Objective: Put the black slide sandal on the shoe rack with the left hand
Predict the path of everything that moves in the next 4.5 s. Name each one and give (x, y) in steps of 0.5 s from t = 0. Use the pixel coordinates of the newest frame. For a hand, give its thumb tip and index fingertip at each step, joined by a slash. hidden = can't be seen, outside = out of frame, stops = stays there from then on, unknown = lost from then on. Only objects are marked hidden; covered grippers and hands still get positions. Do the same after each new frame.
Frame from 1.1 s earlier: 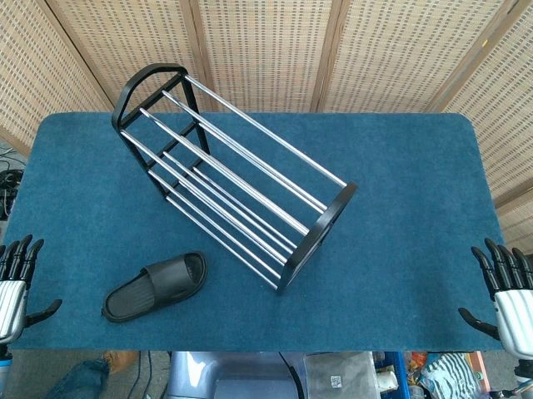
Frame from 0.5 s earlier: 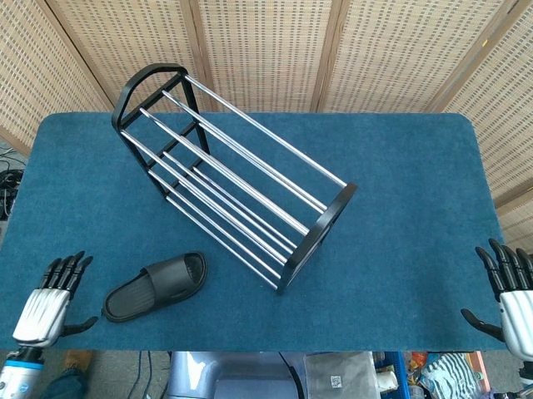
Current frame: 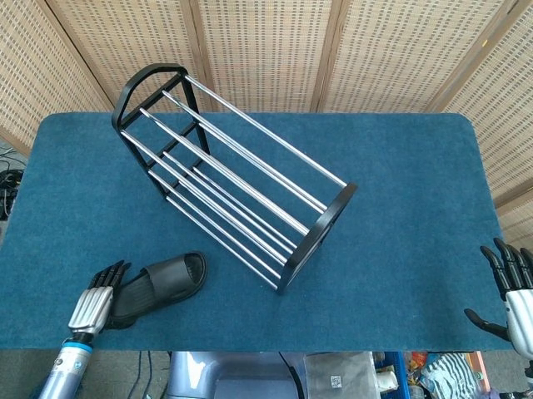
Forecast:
black slide sandal: (156, 287) (157, 287) (155, 279) (128, 275) (113, 254) (144, 214) (179, 184) (197, 169) stops
left hand: (133, 322)/(130, 263) (143, 315)/(138, 269) (141, 309)/(136, 266) (116, 306)/(105, 262) (101, 287)/(86, 240) (128, 248)/(116, 198) (162, 220)/(151, 167) (177, 206)/(165, 155) (178, 200)/(161, 155) (182, 204)/(165, 165)

